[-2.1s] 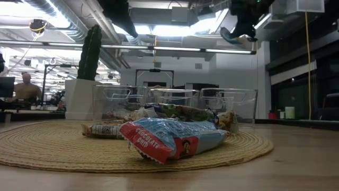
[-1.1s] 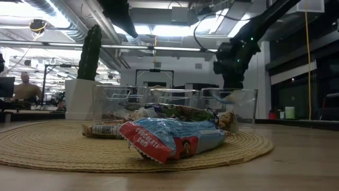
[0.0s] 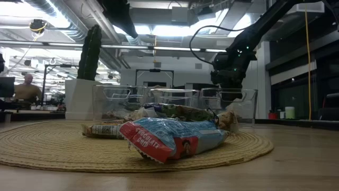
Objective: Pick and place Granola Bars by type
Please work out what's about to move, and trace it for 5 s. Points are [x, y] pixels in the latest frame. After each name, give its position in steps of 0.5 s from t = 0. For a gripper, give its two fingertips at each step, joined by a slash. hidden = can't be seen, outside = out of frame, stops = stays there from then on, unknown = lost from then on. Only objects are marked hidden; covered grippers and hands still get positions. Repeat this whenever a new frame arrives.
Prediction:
slim brown nut bar: hidden hidden hidden hidden hidden hidden hidden hidden hidden [215, 57] [218, 41]
robot's right gripper: [221, 107]/[222, 108] [218, 106]/[218, 107] [221, 64]/[221, 66] [244, 11]/[240, 15] [234, 49]/[227, 54] [221, 88]/[209, 95] [208, 110]/[200, 113] [211, 131]/[204, 132] [217, 106]/[216, 107] [228, 57]/[228, 58] [226, 44]/[225, 45]

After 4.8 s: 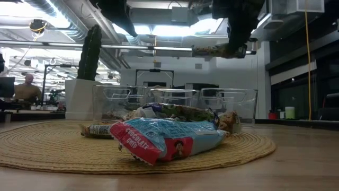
slim brown nut bar: [219, 51] [216, 25] [195, 27] [176, 58] [175, 69] [173, 87] [173, 97] [173, 99] [173, 111] hidden hidden
robot's left gripper: [135, 36]/[134, 35] [135, 36]/[134, 35] [135, 37]/[134, 35] [134, 37]/[134, 36] [131, 39]/[131, 38] stops
robot's right gripper: [228, 56]/[228, 57] [222, 29]/[222, 30] [201, 31]/[201, 32] [182, 61]/[182, 62] [180, 71]/[180, 72] [179, 88]/[179, 89] [178, 98]/[179, 99] [179, 98]/[180, 99] [177, 97]/[179, 98] [185, 73]/[186, 74] [196, 19]/[196, 24]

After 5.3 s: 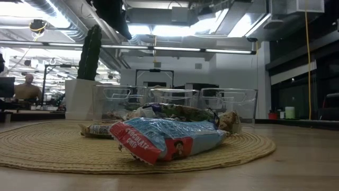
green and purple granola bar: [181, 114] [181, 114] [181, 114] [181, 114] [181, 114] [181, 114] [181, 115] [186, 107] [212, 61] [236, 13] [218, 32]
robot's right gripper: outside outside outside [164, 27]/[165, 45] [159, 90]/[172, 96] [165, 101]/[177, 104] [163, 120]/[176, 119] [169, 118]/[175, 119] [199, 51]/[201, 52] [224, 21]/[226, 22] [208, 40]/[208, 41]

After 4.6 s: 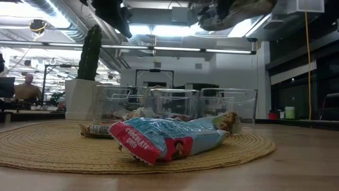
green and purple granola bar: [236, 13] [214, 36] [204, 41] [194, 47] [182, 68] [171, 93] [169, 97] stops
robot's left gripper: [129, 37]/[127, 35] [129, 37]/[127, 35] [129, 37]/[128, 35] [129, 38]/[129, 35] [130, 38]/[129, 36] [130, 38]/[129, 36] [130, 38]/[129, 36] [130, 38]/[129, 36] [130, 38]/[129, 36] [128, 36]/[127, 33] [125, 28]/[123, 24]
robot's right gripper: [223, 24]/[224, 25] [207, 40]/[207, 41] [209, 38]/[209, 38] [189, 46]/[189, 46] [180, 67]/[181, 67] [173, 94]/[173, 94] [173, 102]/[174, 102] [171, 102]/[173, 102] [176, 89]/[178, 90] [190, 43]/[191, 45] [203, 27]/[203, 30]

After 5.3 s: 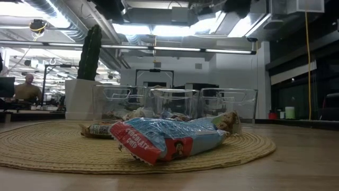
robot's left gripper: [121, 22]/[118, 18] [110, 29]/[102, 26] [117, 74]/[99, 71] [145, 107]/[120, 113] [150, 119]/[127, 126] [144, 117]/[136, 119] outside outside outside outside outside
robot's right gripper: [226, 7]/[224, 11] outside outside outside outside outside outside outside outside outside outside

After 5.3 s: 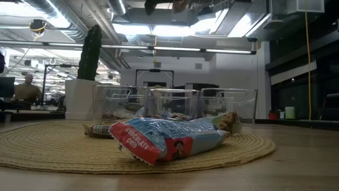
tan and white granola bar: [179, 4] [183, 2] [188, 2] [190, 3] [205, 4] [231, 10] [229, 34] [227, 79] [226, 101] [222, 109] [220, 112]
robot's right gripper: outside outside outside outside outside outside [222, 23]/[222, 24] [217, 77]/[217, 78] [217, 99]/[218, 100] [218, 100]/[219, 100] [206, 71]/[209, 73]

